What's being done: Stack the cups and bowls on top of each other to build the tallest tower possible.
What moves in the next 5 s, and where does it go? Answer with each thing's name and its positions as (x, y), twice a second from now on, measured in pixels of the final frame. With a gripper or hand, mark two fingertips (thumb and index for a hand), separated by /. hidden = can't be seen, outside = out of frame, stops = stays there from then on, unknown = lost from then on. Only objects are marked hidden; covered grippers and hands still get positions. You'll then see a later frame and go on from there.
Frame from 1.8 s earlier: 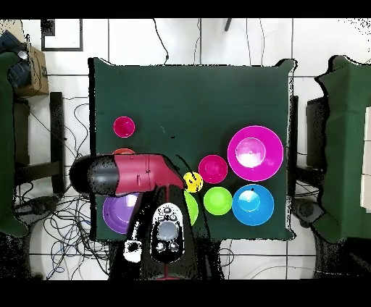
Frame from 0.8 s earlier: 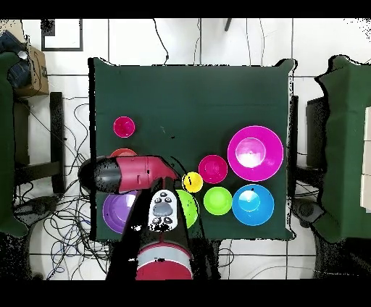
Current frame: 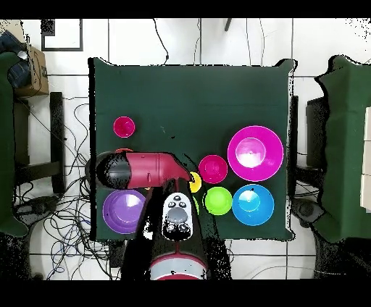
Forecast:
cardboard box: (26, 68) (26, 68) (26, 68) (26, 68) (26, 68) (26, 68) (26, 68) (26, 68) (26, 68) (26, 68) (18, 64)
human hand: outside outside outside outside outside outside outside outside (30, 40)/(25, 47) (35, 38)/(30, 44) (23, 39)/(18, 46)
gripper: (130, 159)/(142, 157) (128, 156)/(141, 154) (141, 154)/(153, 152) (155, 156)/(167, 155) (150, 156)/(162, 154) (146, 156)/(158, 154) (148, 157)/(160, 155) (151, 158)/(163, 155) (150, 158)/(162, 155) (148, 156)/(160, 154) (146, 156)/(158, 153)

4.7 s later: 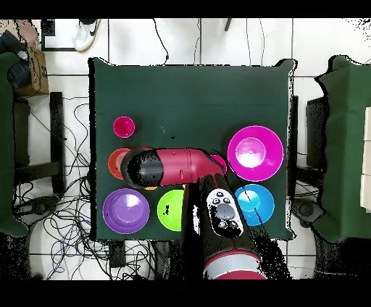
cardboard box: (26, 68) (13, 62) (6, 63) stops
human hand: (36, 39)/(31, 46) (14, 38)/(10, 46) outside outside outside outside outside outside outside outside outside
gripper: (147, 156)/(159, 153) (146, 156)/(158, 153) (142, 157)/(154, 154) (134, 159)/(145, 156) (128, 162)/(139, 158) (133, 165)/(144, 161) (138, 168)/(149, 165) (141, 169)/(152, 166) (141, 163)/(152, 160) (141, 161)/(152, 158) (140, 168)/(151, 164)

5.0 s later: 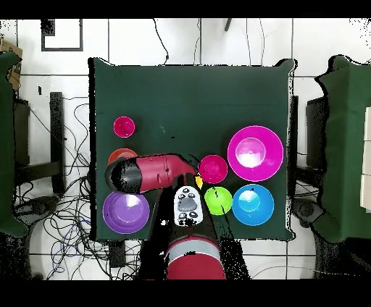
gripper: (140, 168)/(151, 165) (141, 173)/(152, 170) (142, 180)/(152, 177) (141, 181)/(151, 178) (141, 181)/(151, 178) (140, 181)/(151, 178) (138, 180)/(149, 177) (138, 180)/(148, 177) (137, 179)/(148, 176) (134, 178)/(145, 175) (132, 180)/(143, 178)

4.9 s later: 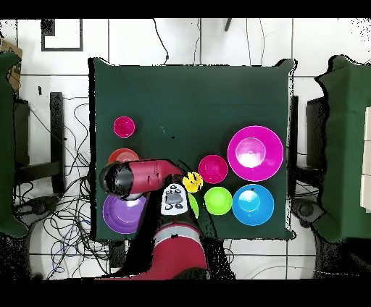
gripper: (133, 180)/(144, 177) (132, 183)/(143, 180) (134, 186)/(144, 183) (134, 186)/(144, 183) (133, 178)/(143, 175) (131, 174)/(142, 172) (131, 174)/(142, 171) (131, 174)/(142, 171) (130, 174)/(141, 171) (129, 174)/(140, 171) (126, 174)/(138, 171)

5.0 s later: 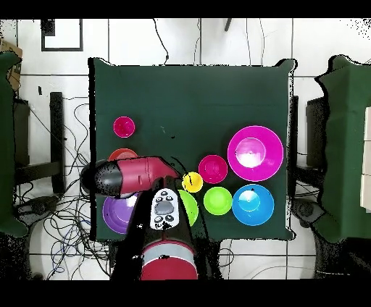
gripper: (126, 174)/(137, 171) (123, 184)/(135, 181) (126, 190)/(137, 187) (138, 191)/(149, 189) (138, 195)/(150, 193) (137, 197)/(148, 195) (138, 199)/(149, 196) (138, 201)/(149, 198) (139, 206)/(150, 203) (141, 206)/(152, 204) (140, 214)/(151, 211)

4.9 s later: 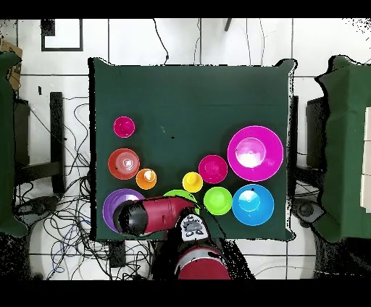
purple bowl: (126, 211) (126, 211) (126, 211) (126, 211) (127, 214) (128, 217) (129, 219) (129, 218) (128, 214) (130, 209) (128, 203)
gripper: (140, 213)/(151, 210) (140, 218)/(151, 215) (141, 220)/(151, 216) (141, 217)/(151, 213) (142, 216)/(152, 212) (143, 215)/(153, 212) (144, 215)/(152, 212) (144, 215)/(152, 212) (146, 209)/(148, 208) (147, 201)/(148, 201) (144, 196)/(144, 196)

